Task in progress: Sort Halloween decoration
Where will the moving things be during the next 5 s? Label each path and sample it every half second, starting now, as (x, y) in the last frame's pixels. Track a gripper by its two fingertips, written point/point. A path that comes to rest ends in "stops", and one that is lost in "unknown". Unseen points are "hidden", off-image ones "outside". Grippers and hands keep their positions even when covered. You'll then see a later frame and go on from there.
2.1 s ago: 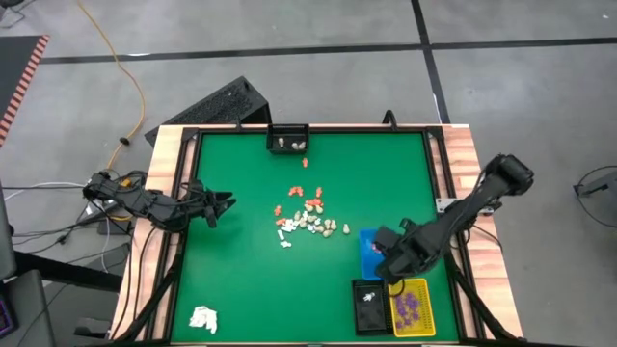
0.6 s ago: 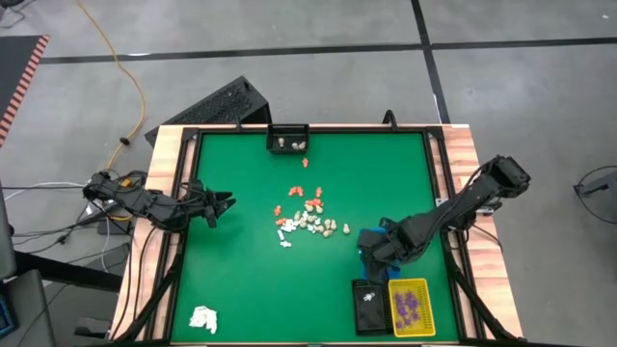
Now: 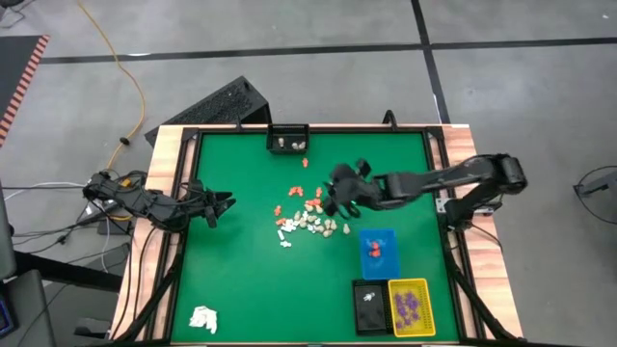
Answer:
robot's right gripper: (324, 184)/(330, 177) (302, 169)/(309, 165) (300, 164)/(307, 161) (300, 165)/(307, 161) (299, 168)/(306, 165) (302, 170)/(307, 168) (305, 172)/(305, 171) (301, 173)/(304, 172) (299, 165)/(309, 160) stops

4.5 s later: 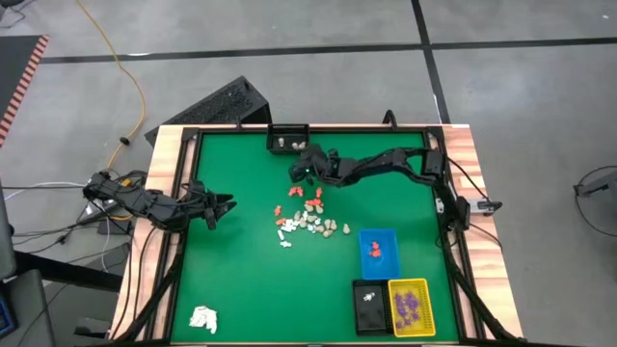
robot's right gripper: (300, 161)/(309, 158) (300, 164)/(309, 161) (303, 165)/(310, 162) (306, 167)/(306, 167) (301, 176)/(301, 176) (294, 186)/(294, 186) (315, 221)/(315, 220) (379, 256)/(380, 256) (383, 250)/(383, 250) (383, 249)/(383, 249) (378, 254)/(383, 248)

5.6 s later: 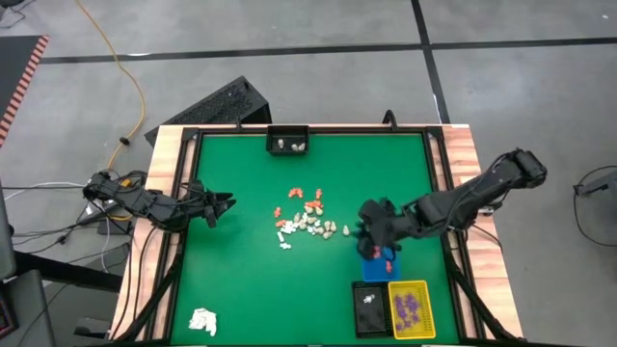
orange ghost figurine: (299, 193) (299, 193) (299, 193) (299, 193) (299, 193) (297, 191) (297, 190) (296, 188) (297, 196) (327, 226) (361, 251)
robot's right gripper: (351, 234)/(356, 226) (310, 192)/(316, 185) (298, 194)/(303, 188) (298, 194)/(303, 187) (297, 196)/(303, 189) (300, 195)/(304, 191) (302, 194)/(303, 193) (301, 192)/(301, 191) (297, 192)/(297, 192) (326, 234)/(327, 233) (382, 253)/(382, 253)

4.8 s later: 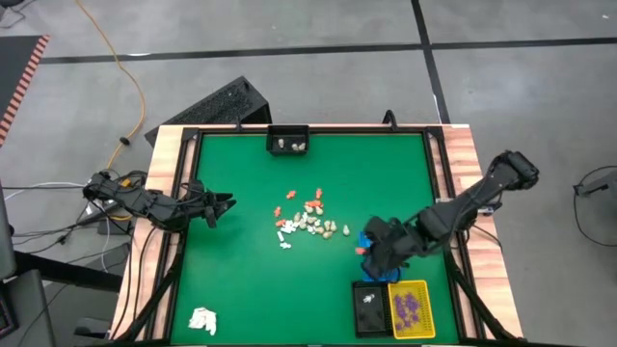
orange ghost figurine: (361, 251) hidden hidden hidden (387, 256) stops
robot's right gripper: (365, 254)/(365, 254) (387, 251)/(387, 251) (384, 251)/(387, 248) (366, 247)/(371, 243) (324, 195)/(329, 191) (316, 192)/(322, 189) (317, 189)/(323, 187) (316, 195)/(322, 193) (319, 197)/(320, 196) (316, 189)/(316, 188) (327, 213)/(327, 213)

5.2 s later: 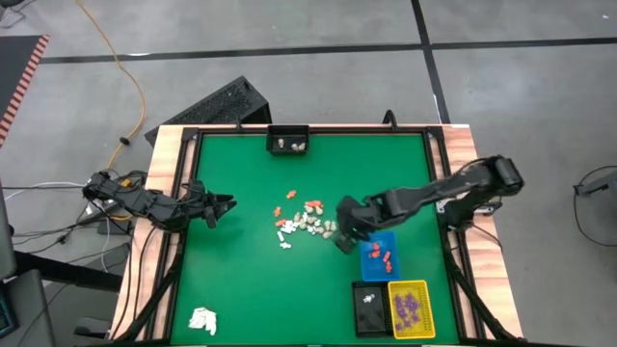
robot's right gripper: (343, 230)/(343, 230) (377, 255)/(377, 254) (377, 258)/(381, 253) (342, 260)/(344, 254) (301, 214)/(302, 207) (284, 202)/(284, 196) (285, 198)/(285, 187) (292, 201)/(292, 188) (291, 199)/(290, 187) (290, 202)/(290, 190) (293, 199)/(293, 195)

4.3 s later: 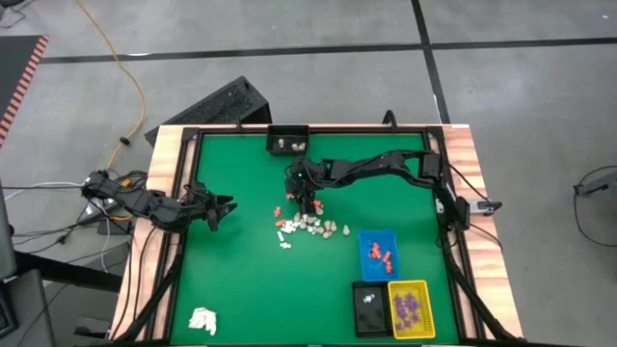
orange ghost figurine: (291, 195) (292, 191) (292, 188) (307, 192) (343, 208) hidden hidden hidden hidden hidden hidden
robot's right gripper: (291, 200)/(289, 188) (292, 200)/(292, 191) (293, 197)/(293, 196) (300, 187)/(300, 187) (344, 211)/(344, 210) (385, 248)/(386, 247) (391, 267)/(391, 266) (384, 256)/(384, 255) (384, 245)/(385, 244) (384, 245)/(386, 240) (382, 249)/(385, 238)

